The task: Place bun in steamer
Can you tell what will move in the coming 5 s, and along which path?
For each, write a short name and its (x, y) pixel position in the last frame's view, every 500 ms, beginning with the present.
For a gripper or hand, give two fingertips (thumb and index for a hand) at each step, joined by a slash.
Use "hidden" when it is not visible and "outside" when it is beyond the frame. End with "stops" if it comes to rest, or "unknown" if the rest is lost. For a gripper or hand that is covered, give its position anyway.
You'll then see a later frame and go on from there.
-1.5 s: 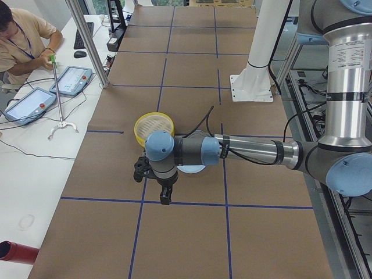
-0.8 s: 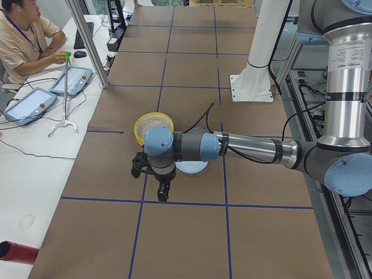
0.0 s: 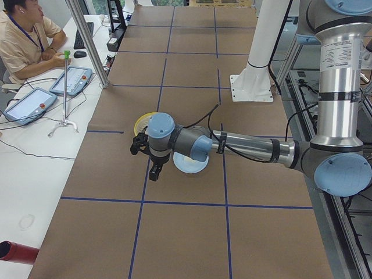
white bun: (191, 158) (191, 158) (191, 158) (191, 158) (191, 158) (191, 158) (191, 154) (191, 148) (177, 137) (164, 128) (161, 128)
black robot gripper: (152, 181)/(155, 177) (163, 176)/(165, 172) (174, 170)/(176, 166) (185, 165)/(187, 160) (187, 165)/(188, 160) (188, 164)/(189, 159) (188, 160)/(189, 155) (187, 154)/(189, 150) (175, 143)/(177, 138) (163, 133)/(165, 129) (160, 133)/(162, 128)

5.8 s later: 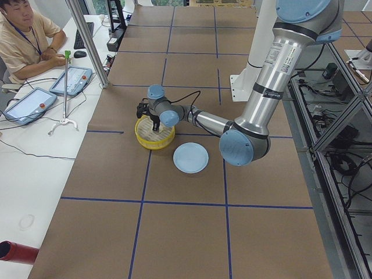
black robot gripper: (155, 131)/(156, 127) (150, 130)/(151, 125) (145, 128)/(146, 123) (145, 155)/(147, 150) (146, 185)/(148, 181) (149, 202)/(151, 198) (155, 206)/(157, 202) (160, 209)/(161, 204) (161, 209)/(163, 205) stops
hand on the left: (44, 56)/(48, 59) (44, 56)/(48, 59) (44, 56)/(48, 59) (44, 56)/(48, 59) (44, 56)/(48, 59) (44, 56)/(48, 59) (44, 56)/(48, 59) (46, 56)/(50, 58) (50, 55)/(55, 56) (53, 55)/(59, 55) (56, 55)/(62, 53)

